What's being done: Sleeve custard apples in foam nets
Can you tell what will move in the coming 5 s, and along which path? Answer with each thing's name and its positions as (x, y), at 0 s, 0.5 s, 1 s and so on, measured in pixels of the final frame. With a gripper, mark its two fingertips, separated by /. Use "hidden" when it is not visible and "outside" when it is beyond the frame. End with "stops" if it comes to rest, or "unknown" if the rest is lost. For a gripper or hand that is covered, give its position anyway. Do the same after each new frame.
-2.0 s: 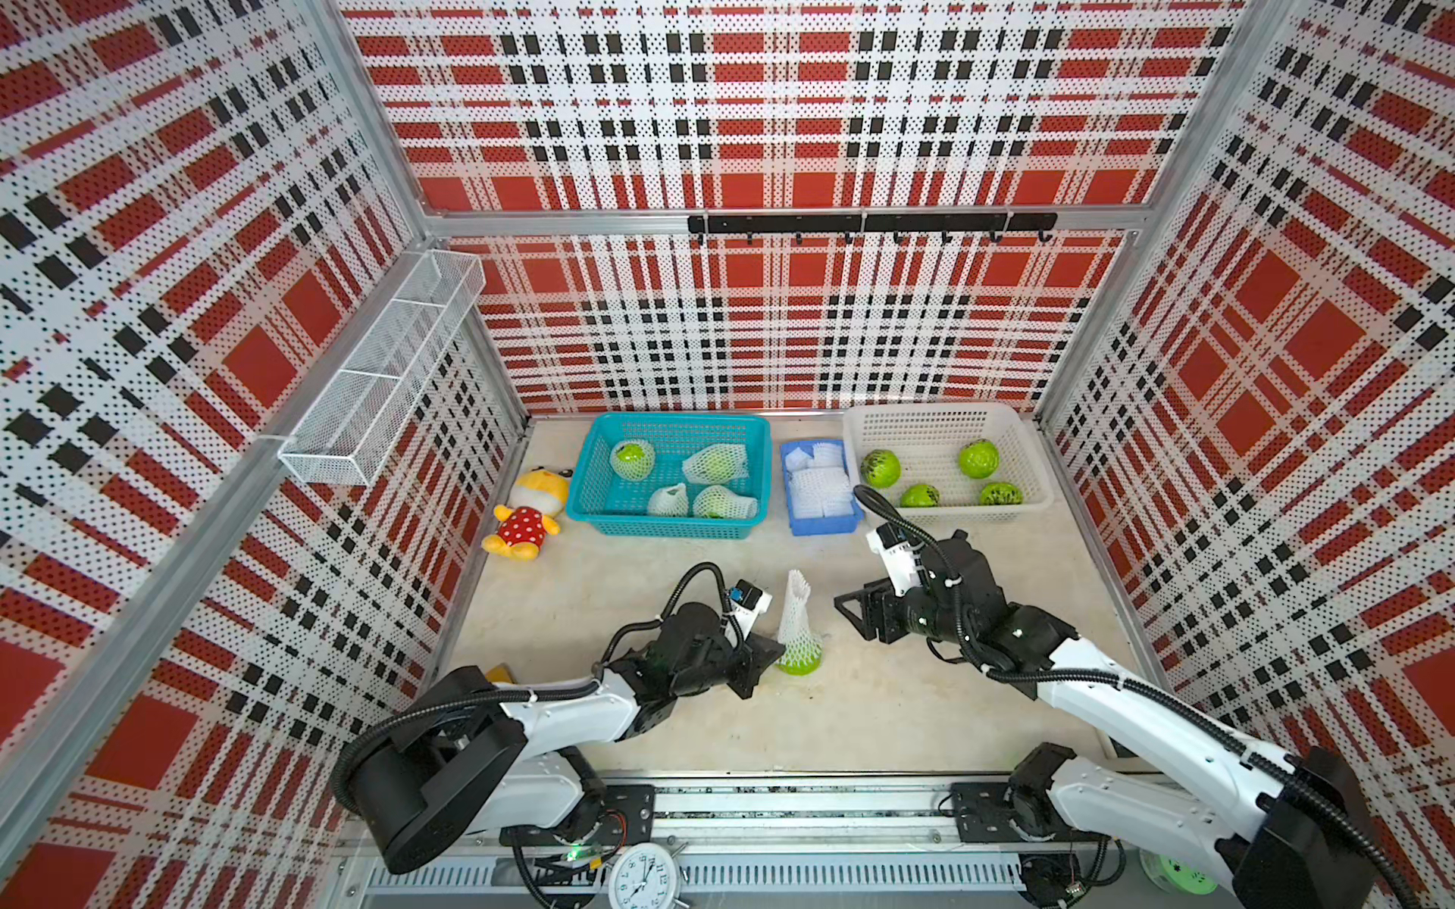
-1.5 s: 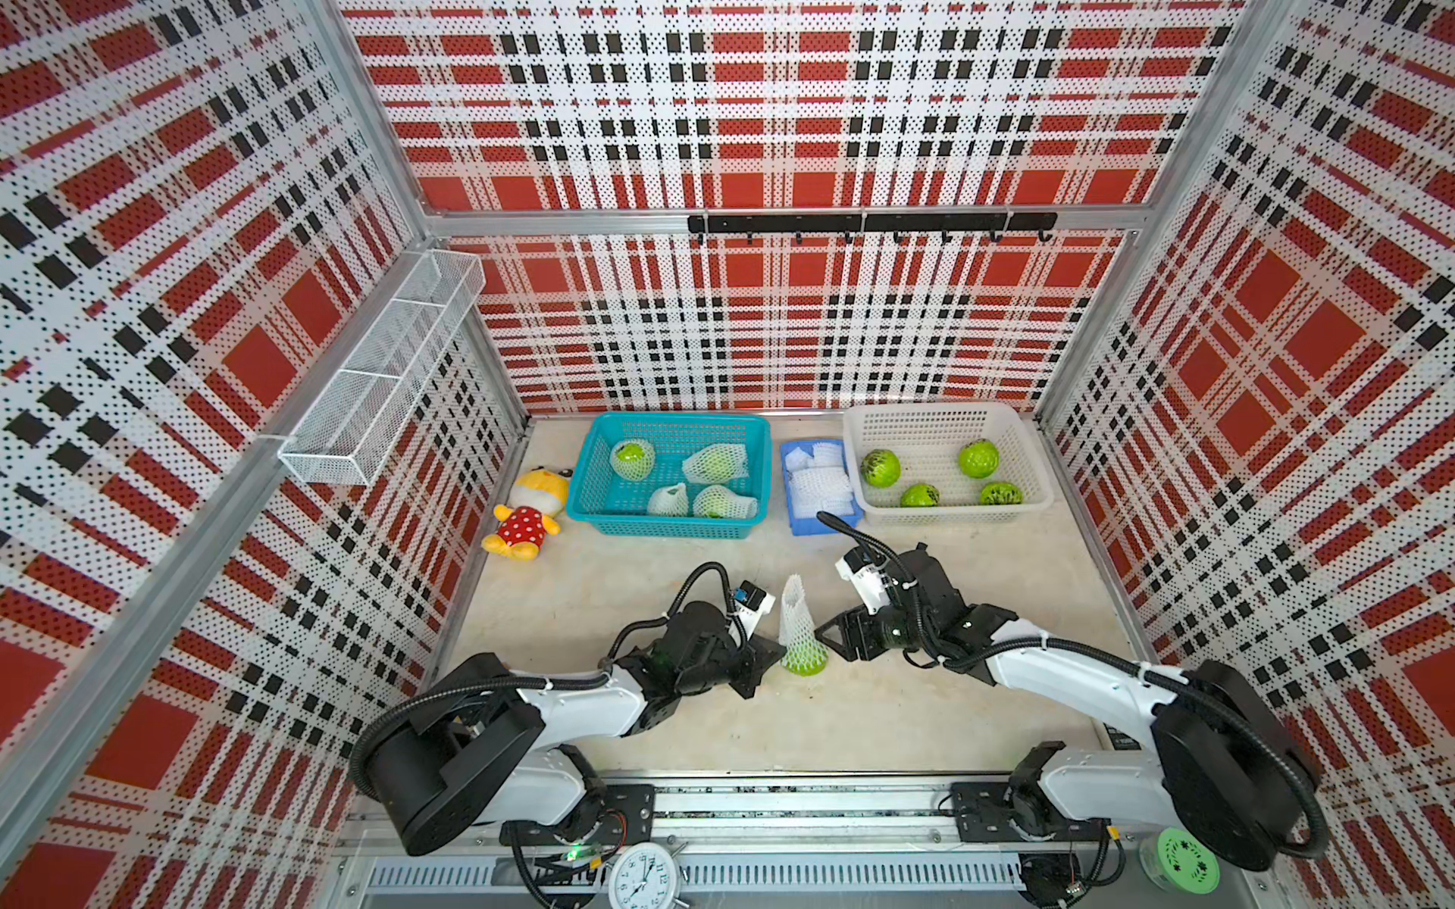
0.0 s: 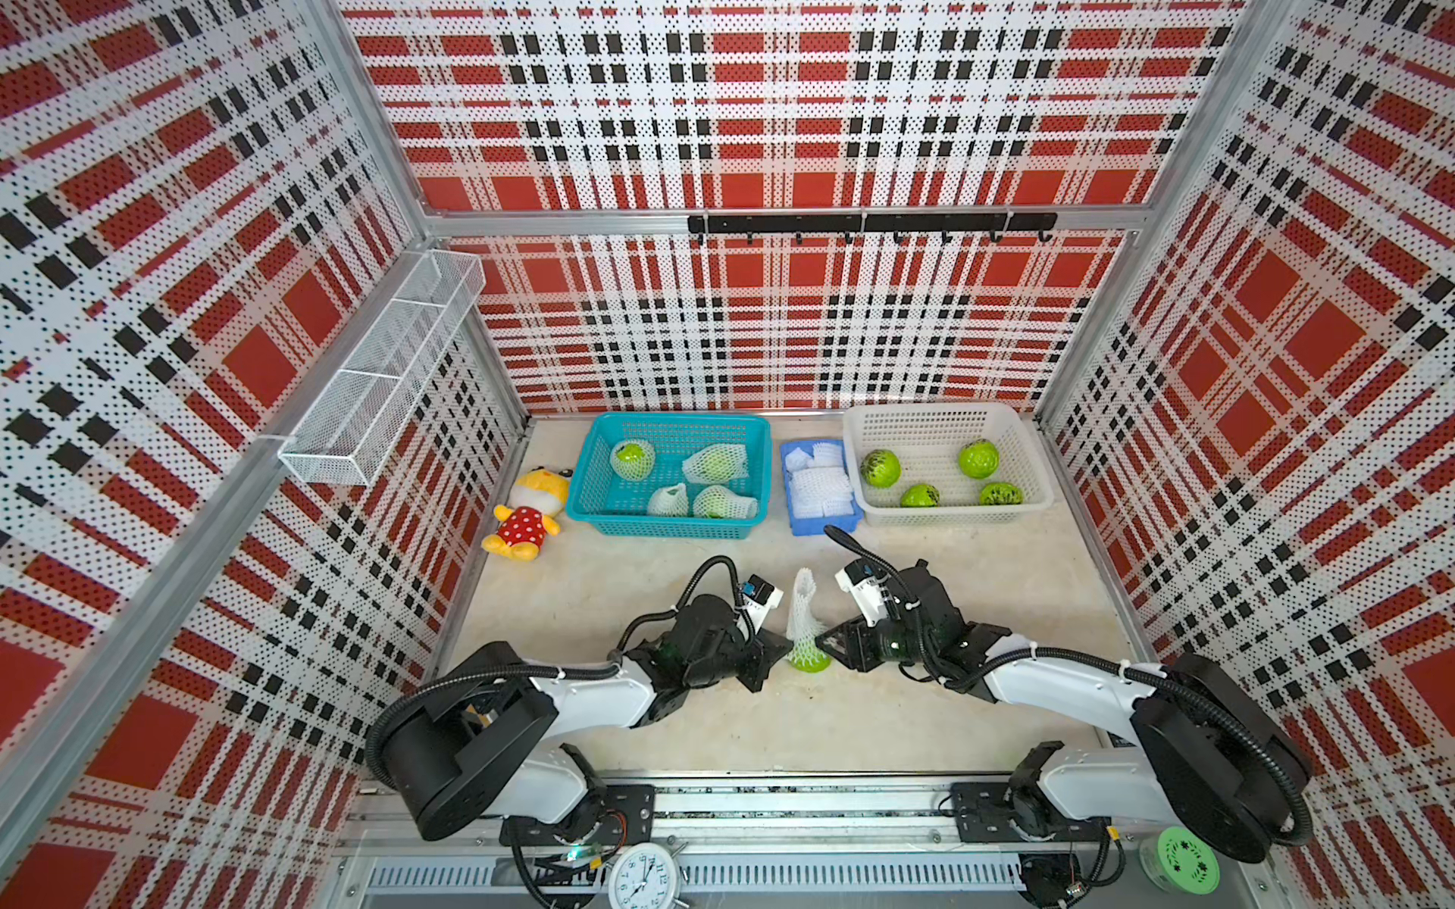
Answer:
green custard apple: (807, 652) (810, 650) (813, 650) (819, 651) (823, 647) (821, 642) (821, 642) (819, 639) (817, 634) (814, 628) (812, 621)
white foam net: (805, 618) (808, 616) (812, 616) (828, 625) (835, 630) (833, 628) (828, 633) (824, 634) (819, 629) (814, 624) (812, 618)
robot's right gripper: (816, 643)/(828, 638) (825, 636)/(826, 635) (829, 631)/(830, 631) (850, 648)/(850, 648) (844, 652)/(845, 652) (842, 649)/(843, 649) (838, 662)/(839, 661) (836, 660)/(837, 660) (840, 646)/(840, 646) (838, 633)/(839, 633) (840, 625)/(840, 625)

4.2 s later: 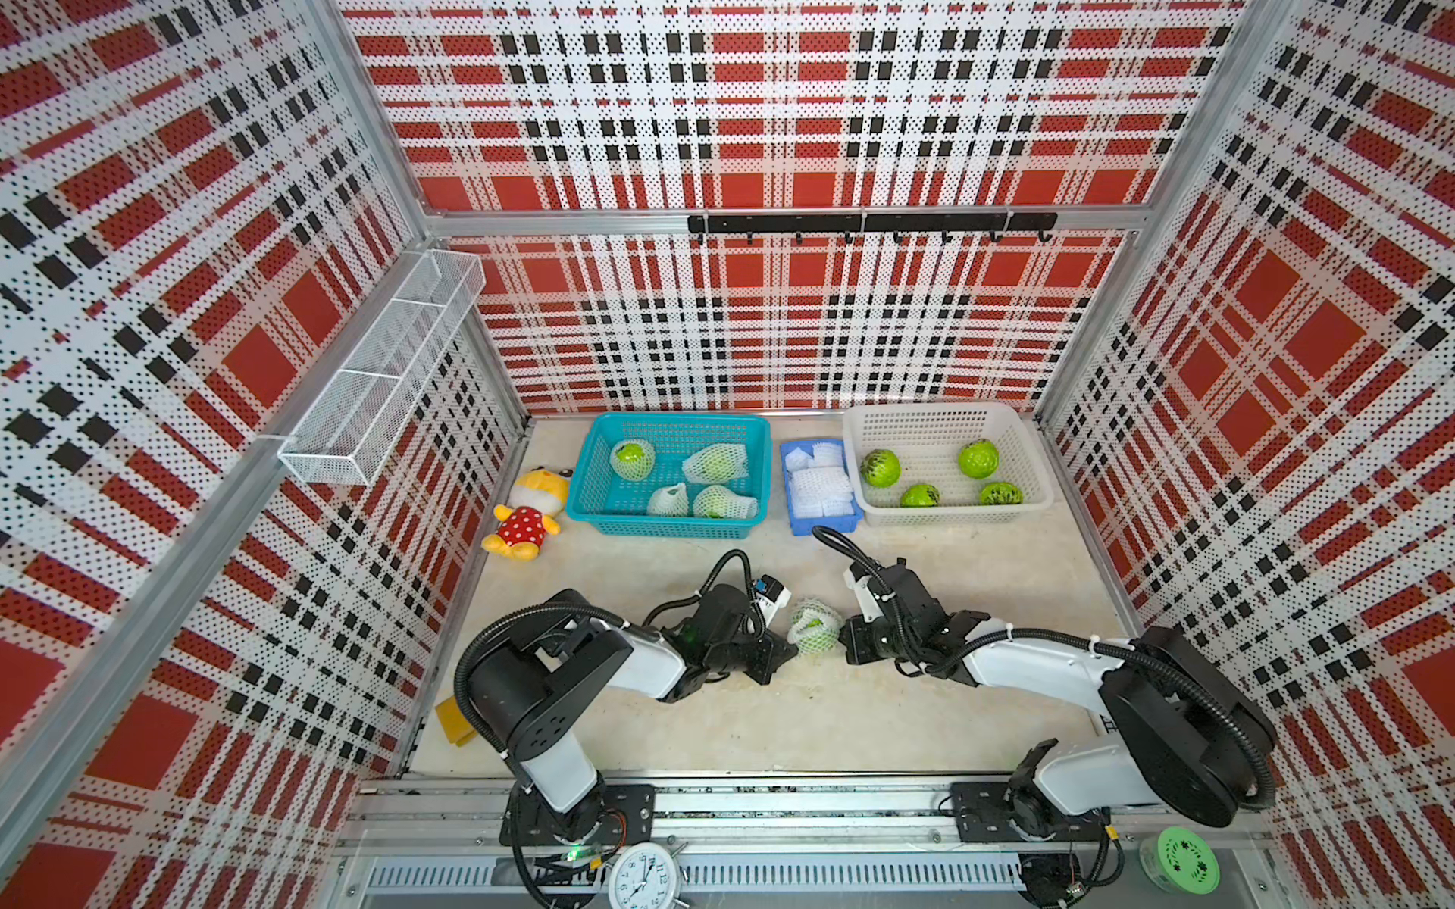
green custard apple: (816, 632) (813, 625) (811, 619) (807, 614) (807, 609) (803, 609) (800, 603) (798, 596) (801, 590) stops
white foam net: (816, 627) (813, 622) (811, 616) (809, 611) (809, 607) (805, 609) (804, 603) (803, 596) (803, 587) stops
robot's left gripper: (795, 653)/(797, 654) (799, 654)/(800, 655) (794, 648)/(796, 649) (775, 631)/(796, 641) (755, 601)/(789, 617) (775, 610)/(800, 620) (779, 604)/(801, 613) (779, 599)/(799, 606) (784, 595)/(798, 599) (784, 589)/(789, 590) (785, 582)/(786, 583)
robot's right gripper: (838, 637)/(839, 637) (840, 631)/(841, 631) (839, 621)/(840, 620) (834, 615)/(835, 615) (830, 611)/(832, 610) (825, 612)/(837, 609) (828, 596)/(857, 592) (816, 582)/(847, 582) (812, 570)/(830, 572) (810, 562)/(822, 564) (814, 559)/(815, 559)

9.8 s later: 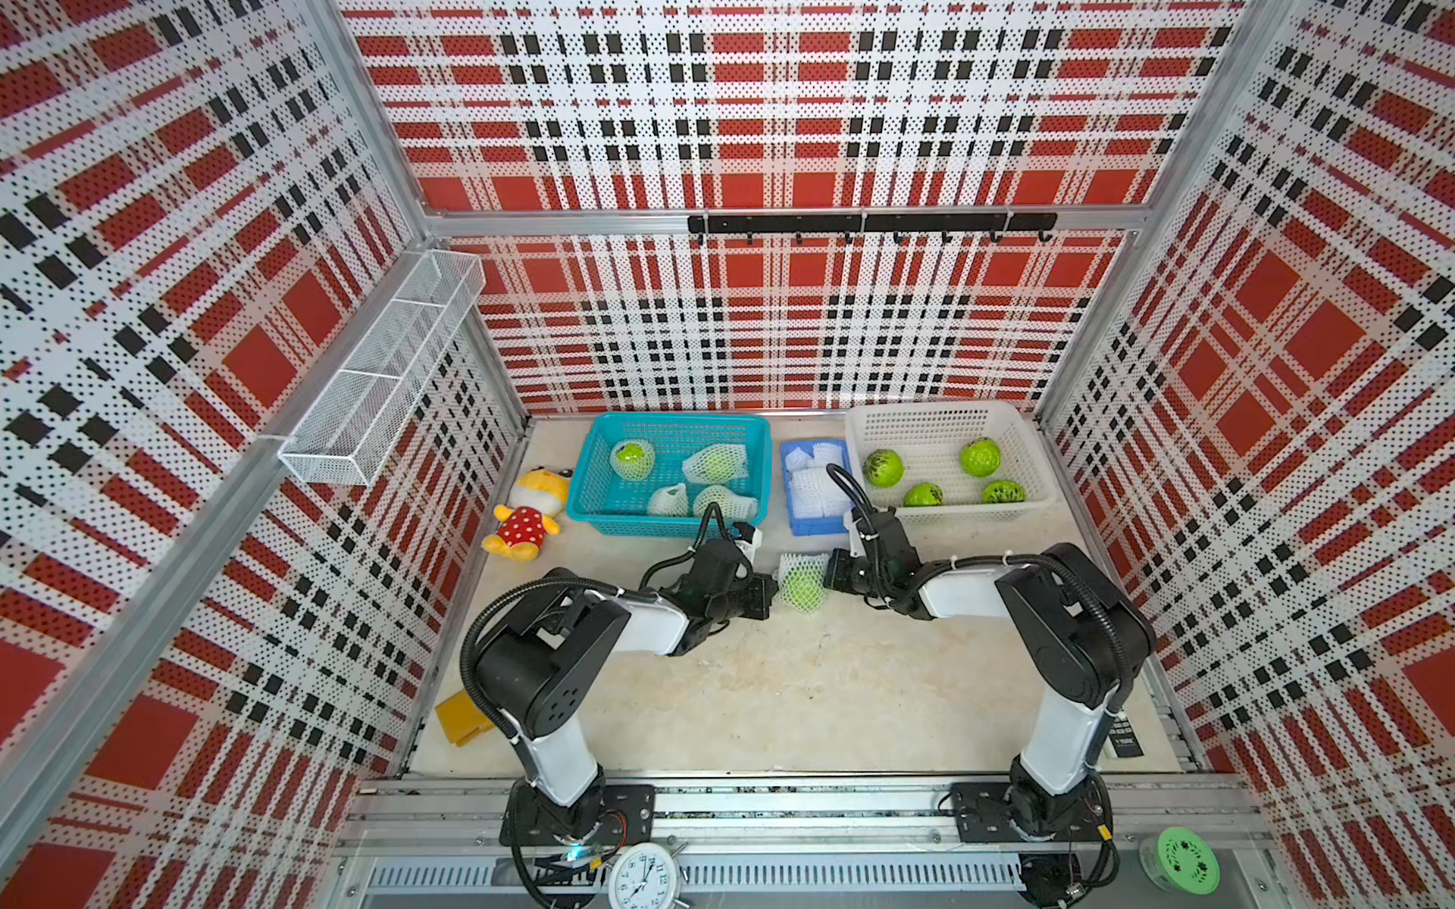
green custard apple: (800, 591) (801, 600) (802, 610) (803, 614) (807, 615) (813, 616) (813, 615) (807, 612) (799, 613) stops
white foam net: (803, 582) (803, 591) (803, 601) (800, 607) (804, 611) (811, 614) (811, 611) (804, 608) stops
robot's left gripper: (776, 587)/(777, 588) (771, 602)/(773, 602) (772, 612)/(774, 613) (771, 617)/(773, 617) (775, 616)/(777, 616) (760, 594)/(788, 601) (706, 580)/(742, 587) (708, 588)/(745, 595) (709, 589)/(745, 596) (708, 590)/(744, 597) (695, 588)/(733, 595)
robot's right gripper: (821, 568)/(822, 569) (822, 580)/(823, 580) (827, 588)/(828, 588) (827, 587)/(838, 589) (830, 552)/(864, 552) (817, 578)/(860, 560) (806, 597)/(849, 571) (796, 607)/(838, 588) (782, 606)/(823, 590) (776, 622)/(818, 604) (778, 629)/(810, 615)

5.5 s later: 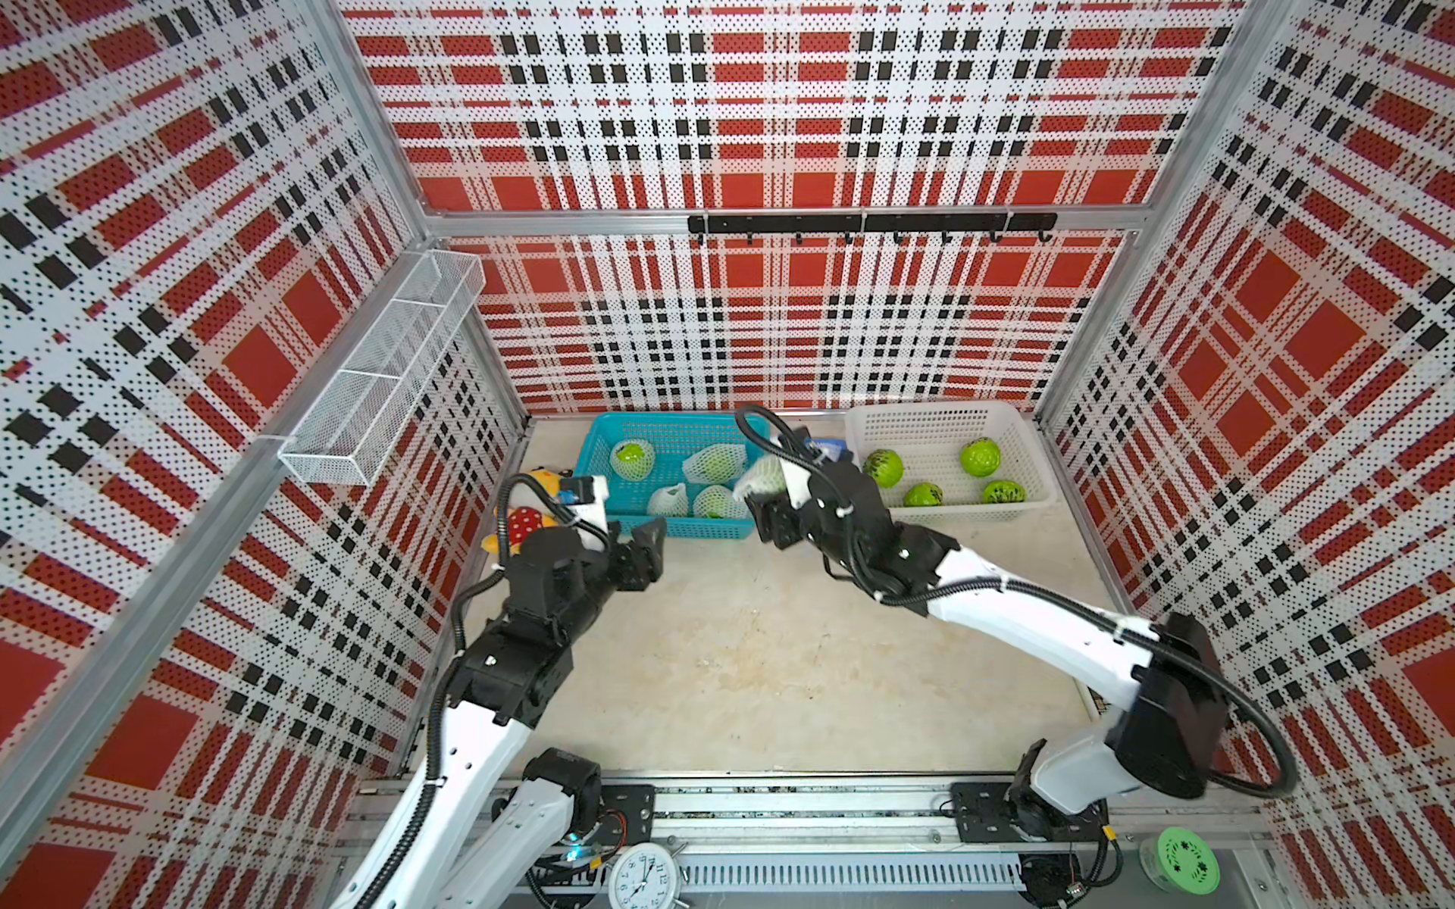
green custard apple: (766, 498) (716, 445) (712, 468) (708, 476) (705, 481) (707, 477) (709, 472) stops
white foam net: (762, 489) (714, 441) (707, 464) (703, 471) (701, 477) (702, 473) (704, 470) stops
robot's left gripper: (623, 524)/(665, 522) (592, 505)/(636, 500) (605, 507)/(647, 502) (608, 506)/(649, 501) (610, 507)/(651, 502) (609, 507)/(651, 502) (604, 503)/(646, 499) (627, 478)/(687, 491) (754, 476)/(803, 511) (784, 496)/(830, 527) (785, 496)/(831, 528)
robot's right gripper: (748, 493)/(789, 475) (705, 440)/(741, 424) (702, 461)/(733, 445) (696, 475)/(729, 456) (694, 485)/(735, 460) (689, 460)/(731, 431) (684, 447)/(728, 415) (756, 397)/(815, 371) (883, 422)/(934, 429) (903, 460)/(952, 468) (895, 497)/(942, 505)

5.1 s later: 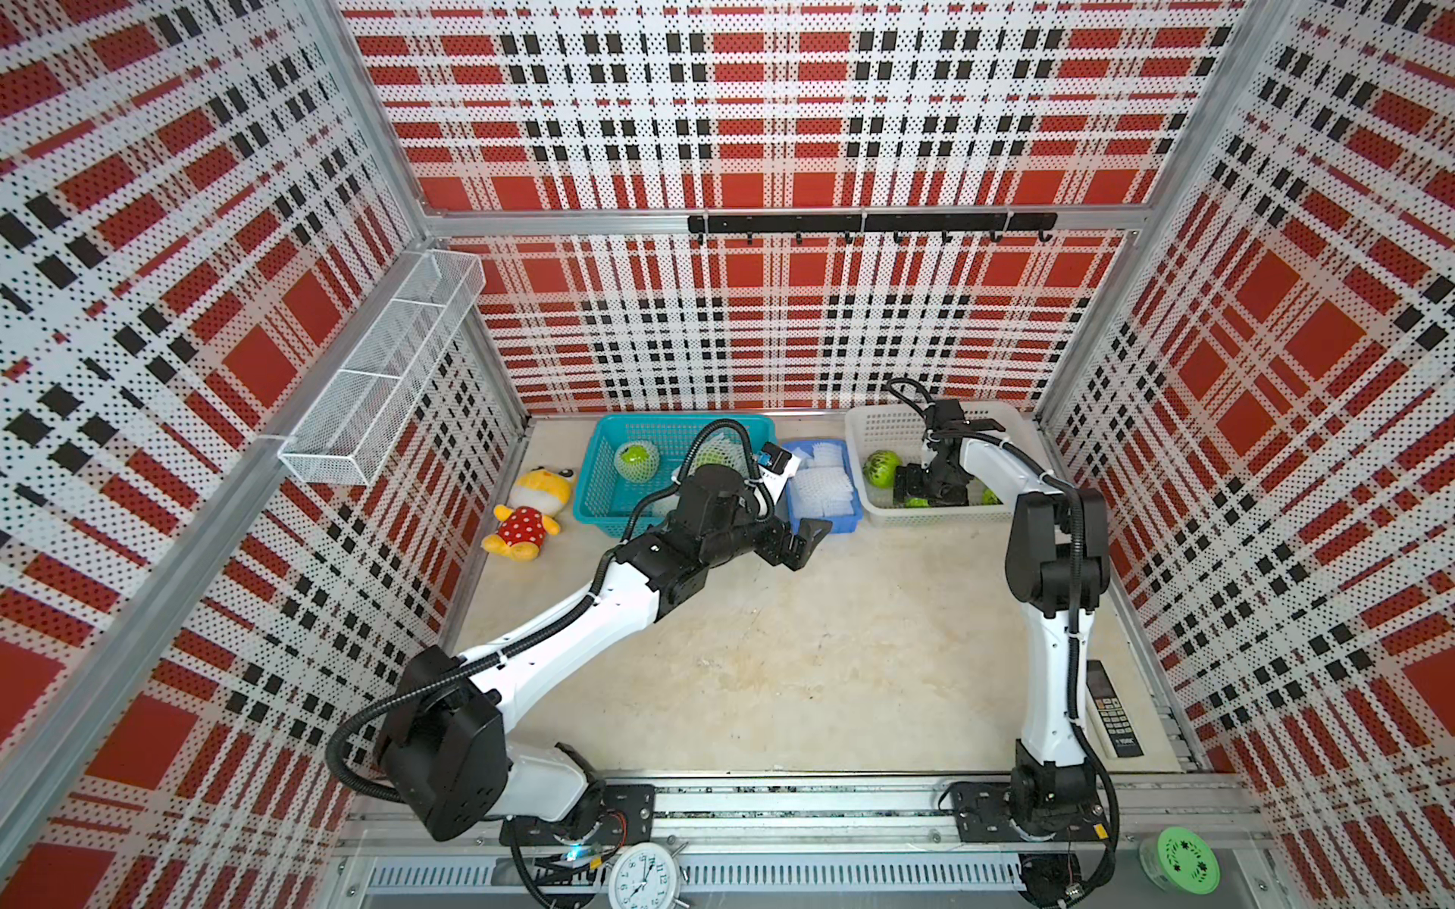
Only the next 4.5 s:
green custard apple: (918, 495) (932, 495) (903, 468) (823, 610) (795, 633) (780, 626) (766, 620) stops
robot's left gripper: (785, 495)/(831, 527) (792, 500)/(840, 535) (753, 481)/(807, 514) (685, 548)/(738, 567) (664, 566)/(719, 574) (676, 572)/(730, 573) (696, 588)/(746, 582) (685, 574)/(733, 564) stops
robot's right gripper: (897, 500)/(940, 507) (912, 488)/(947, 494) (885, 459)/(921, 454) (801, 642)/(821, 610) (780, 658)/(807, 616) (816, 513)/(859, 480) (821, 462)/(860, 453) (791, 488)/(828, 468) (796, 493)/(827, 475) (809, 484)/(812, 481)

